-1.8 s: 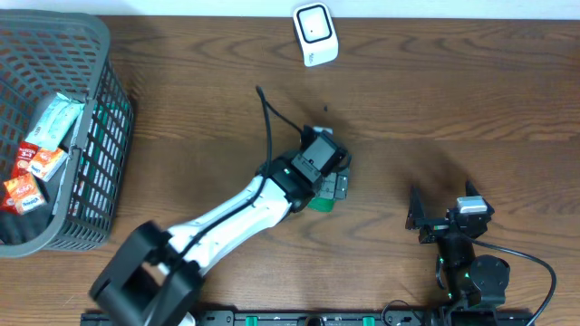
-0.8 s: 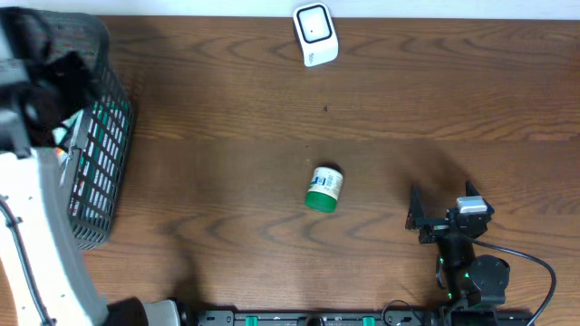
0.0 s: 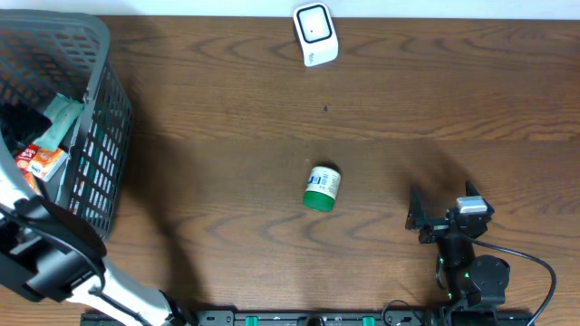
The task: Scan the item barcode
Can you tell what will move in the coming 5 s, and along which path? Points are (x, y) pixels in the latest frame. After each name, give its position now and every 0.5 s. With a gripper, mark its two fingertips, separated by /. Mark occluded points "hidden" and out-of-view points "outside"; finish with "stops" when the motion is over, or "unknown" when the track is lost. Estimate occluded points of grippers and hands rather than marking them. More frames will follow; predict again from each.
light teal wipes packet: (54, 121) (54, 121) (54, 121) (55, 121) (55, 120) (55, 120) (54, 119) (56, 116) (61, 114) (62, 111) (60, 107)
small orange tissue pack: (47, 163) (47, 163) (47, 163) (48, 164) (51, 161) (53, 158) (54, 156) (59, 137) (63, 125) hidden (70, 110)
small orange tissue pack: (24, 193) hidden hidden hidden hidden hidden (36, 191) (36, 187) (35, 187) hidden hidden
robot's left gripper: (3, 173)/(39, 137) (23, 170)/(55, 135) (18, 182)/(50, 148) (10, 196)/(42, 164) (36, 187)/(62, 152) (55, 158)/(79, 126) (54, 171)/(77, 137) (52, 147)/(68, 112) (51, 136)/(65, 101) (69, 122)/(80, 97) (71, 112)/(74, 105)

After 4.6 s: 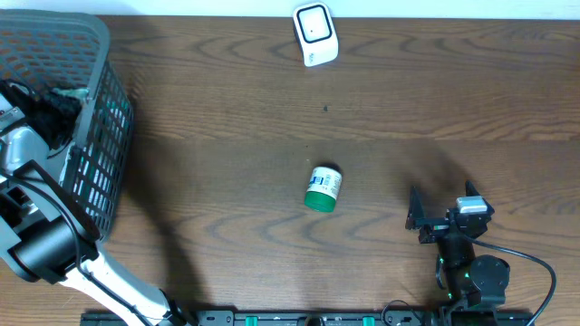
light teal wipes packet: (62, 110) (60, 106) (13, 65) (113, 105) (214, 145) (277, 168) (282, 166) stops
small orange tissue pack: hidden (70, 110) (30, 69) (118, 118) (207, 166) (260, 196) stops
robot's left gripper: (70, 118)/(78, 101) (69, 110)/(72, 103) (19, 86)/(23, 77) (177, 134)/(185, 131) (256, 178)/(264, 177) (245, 173)/(279, 170) (181, 121)/(230, 117) outside/(39, 102) (4, 162)/(50, 135) (6, 181)/(50, 159) (13, 183)/(54, 162)

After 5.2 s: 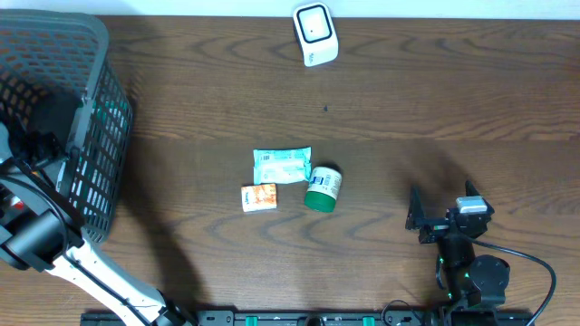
small orange tissue pack: hidden (49, 173) (49, 174) (50, 176) (49, 179) (48, 183) (47, 188) (49, 177) (51, 165) (53, 157) (53, 158)
red stick sachet: (24, 174) (40, 166) (42, 164) (44, 162) (45, 160) (46, 159) (46, 158) (45, 158) (44, 157) (45, 155) (48, 153)
robot's left gripper: (21, 182)/(62, 161) (41, 170)/(77, 150) (42, 174)/(79, 154) (52, 173)/(76, 162) (38, 172)/(78, 154) (32, 183)/(75, 166) (29, 205)/(68, 180) (48, 164)/(76, 136) (38, 163)/(74, 142) (41, 154)/(81, 143) (46, 150)/(78, 142)

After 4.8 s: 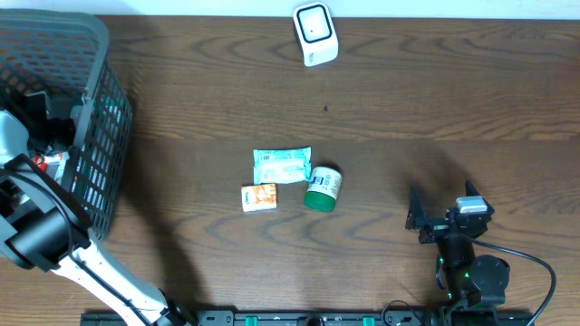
small orange tissue pack: (53, 156) (53, 161) (43, 150) (24, 136) (22, 143) (50, 169) (51, 168) (41, 162) (24, 152) (18, 148) (52, 174)
robot's left gripper: (44, 150)/(78, 142) (53, 148)/(72, 144) (59, 145)/(66, 142) outside/(6, 103) (11, 132)/(21, 128) (45, 164)/(61, 157) (36, 165)/(67, 152) (58, 155)/(63, 153) outside/(6, 107) (8, 134)/(16, 130) (52, 163)/(72, 152)

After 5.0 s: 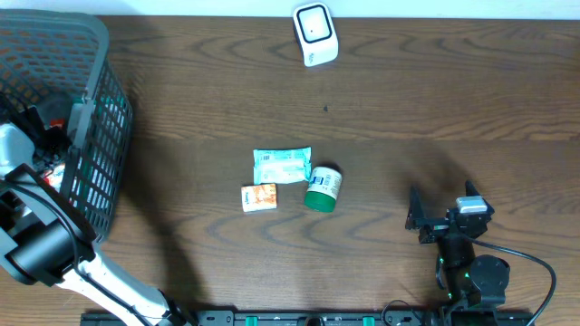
small orange tissue pack: (52, 174) (52, 171) (48, 172) (45, 172) (43, 179) (47, 149) (71, 145) (191, 168) (294, 189) (290, 193) (288, 196)
red stick sachet: (53, 152) (53, 149) (47, 148) (41, 147) (44, 167) (40, 168) hidden hidden (40, 168) stops
robot's left gripper: (52, 163)/(72, 152) (52, 161)/(77, 148) (46, 159)/(58, 150) (44, 161)/(49, 156) (35, 168)/(40, 162) (36, 136)/(42, 129) (60, 112)/(69, 106) (228, 150)/(237, 149) (259, 164)/(290, 163) (109, 94)/(149, 77) outside/(22, 124)

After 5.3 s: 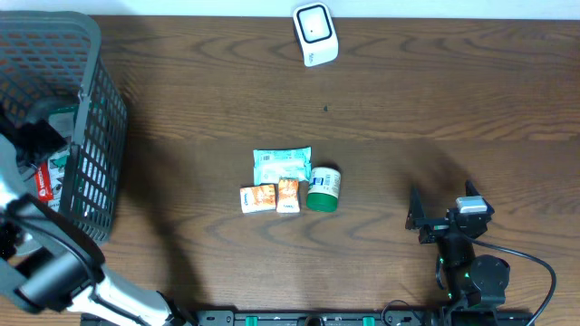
red stick sachet: (40, 168) (40, 168) (52, 155) (64, 147) (75, 135) (41, 114) (89, 119) (157, 130) (224, 150) hidden (208, 158)
large green and white pouch: (70, 161) (70, 161) (75, 156) (82, 154) (91, 144) (63, 128) (111, 140) (178, 158) (243, 178) (264, 189) (266, 190)
gray plastic basket: (43, 132) (43, 132) (43, 132) (46, 131) (62, 124) stops
robot's left gripper: (20, 175)/(58, 146) (39, 181)/(75, 157) (62, 165)/(86, 145) (77, 159)/(97, 144) (109, 144)/(110, 144) (68, 132)/(69, 131) (26, 87)/(28, 86) (159, 143)/(160, 143) (236, 167)/(238, 166) (220, 157)/(255, 148) (151, 169)/(187, 151)

